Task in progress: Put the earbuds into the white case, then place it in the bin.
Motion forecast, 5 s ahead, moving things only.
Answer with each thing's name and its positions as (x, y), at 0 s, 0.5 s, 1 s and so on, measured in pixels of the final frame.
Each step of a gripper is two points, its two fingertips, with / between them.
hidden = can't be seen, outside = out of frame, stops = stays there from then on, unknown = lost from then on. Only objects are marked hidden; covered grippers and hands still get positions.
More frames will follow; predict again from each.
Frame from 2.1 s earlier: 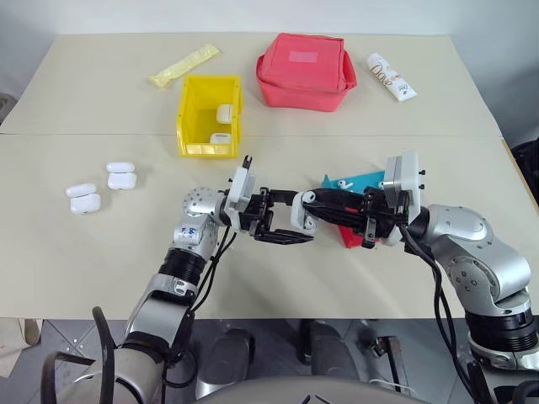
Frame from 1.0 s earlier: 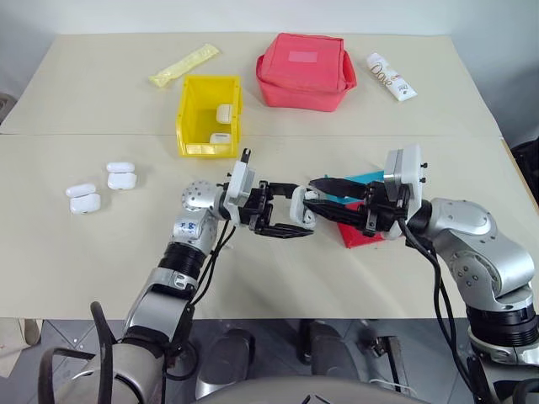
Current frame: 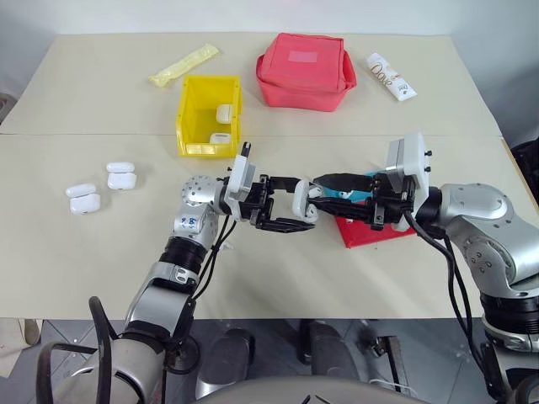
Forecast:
white earbud charging case: (307, 201) (306, 200) (305, 199) (303, 197) (303, 197) (305, 195) (306, 192) (307, 190) (308, 188) stops
white earbud: (314, 191) (314, 190) (313, 189) (310, 188) (309, 187) (311, 185) (312, 182) (314, 180) stops
left gripper: (312, 186)/(316, 226) (311, 185)/(315, 225) (310, 185)/(314, 224) (308, 183)/(312, 221) (308, 182)/(313, 220) (309, 181)/(314, 217) (310, 179)/(316, 215) (311, 178)/(317, 213) stops
right gripper: (312, 179)/(307, 199) (312, 179)/(307, 199) (312, 178)/(307, 199) (309, 178)/(305, 200) (308, 177)/(303, 199) (314, 177)/(309, 199) (320, 177)/(314, 199) (322, 181)/(314, 203) (318, 195)/(309, 217) (313, 209)/(305, 231) (313, 212)/(306, 234)

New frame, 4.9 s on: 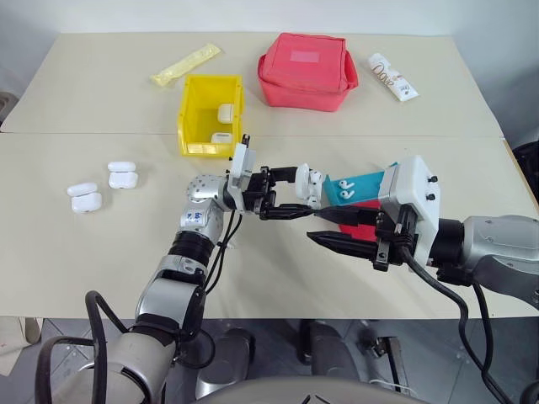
white earbud: (315, 177) (315, 177) (316, 177) (316, 177) (316, 177) (314, 178) (316, 181) (318, 183) (317, 183) (316, 183) (318, 189)
right gripper: (313, 212)/(306, 234) (314, 211)/(307, 232) (318, 206)/(310, 227) (320, 202)/(312, 222) (322, 193)/(314, 214) (319, 191)/(311, 211) (317, 191)/(309, 212) (317, 191)/(308, 212) (315, 190)/(308, 210) (316, 187)/(309, 208) (308, 172)/(304, 190)

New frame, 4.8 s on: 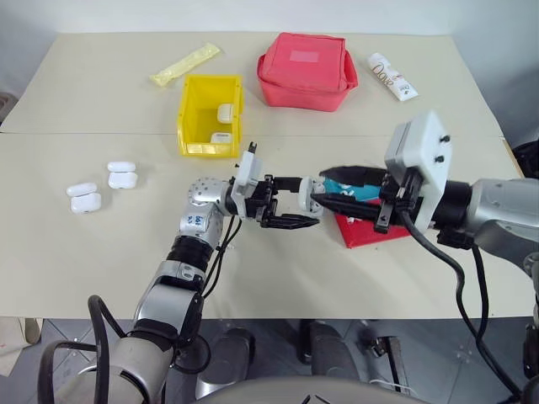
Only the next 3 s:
white earbud charging case: (312, 197) (318, 188) (306, 174) (287, 162) (236, 131) (207, 113) (199, 114)
left gripper: (314, 186)/(320, 221) (323, 173)/(326, 208) (311, 159)/(313, 194) (291, 149)/(294, 182) (235, 123)/(248, 147) (209, 100)/(231, 126) (205, 110)/(227, 144)
right gripper: (318, 173)/(310, 195) (291, 171)/(294, 181) (323, 175)/(323, 180) (356, 175)/(351, 185) (378, 167)/(361, 200) (382, 168)/(362, 209) (387, 174)/(371, 218)

